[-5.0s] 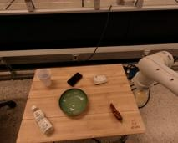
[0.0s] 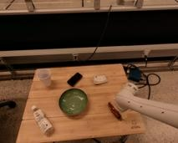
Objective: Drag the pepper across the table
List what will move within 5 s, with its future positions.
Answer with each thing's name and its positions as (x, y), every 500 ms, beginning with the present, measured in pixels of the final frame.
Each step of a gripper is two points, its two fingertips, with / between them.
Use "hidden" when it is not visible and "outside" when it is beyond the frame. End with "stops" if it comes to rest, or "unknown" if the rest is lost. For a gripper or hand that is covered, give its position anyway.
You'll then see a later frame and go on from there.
robot's right gripper: (123, 118)/(114, 101) (120, 117)/(111, 100) (120, 115)/(110, 98) (119, 112)/(109, 97) (119, 111)/(108, 96) (118, 111)/(107, 96) (118, 110)/(106, 95) (115, 107)/(107, 98) (111, 103)/(108, 99) (108, 101)/(107, 100) (106, 101)/(105, 100)

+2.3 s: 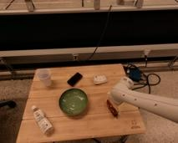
robot's right gripper: (119, 111)/(107, 96) (118, 110)/(106, 96) (116, 108)/(107, 97) (113, 105)/(107, 99) (109, 101)/(108, 100) (107, 101)/(106, 100) (104, 101)/(103, 100) (102, 102)/(101, 101) (99, 102)/(98, 101) (97, 101)/(95, 101) (104, 101)/(94, 99)

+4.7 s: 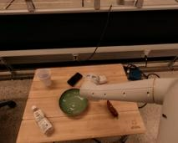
dark red pepper: (112, 109) (112, 109) (112, 109) (112, 109) (112, 109) (112, 109) (112, 110) (108, 108) (104, 106) (100, 106) (97, 107)
robot's right gripper: (97, 102)/(94, 101) (109, 100)/(94, 98) (115, 101)/(97, 98) (118, 103)/(100, 102) (119, 106)/(101, 106) (116, 108)/(105, 108) (111, 108)/(110, 108) (105, 106)/(104, 106) (102, 105)/(101, 105) (98, 106)/(97, 106) (96, 107)/(95, 107)

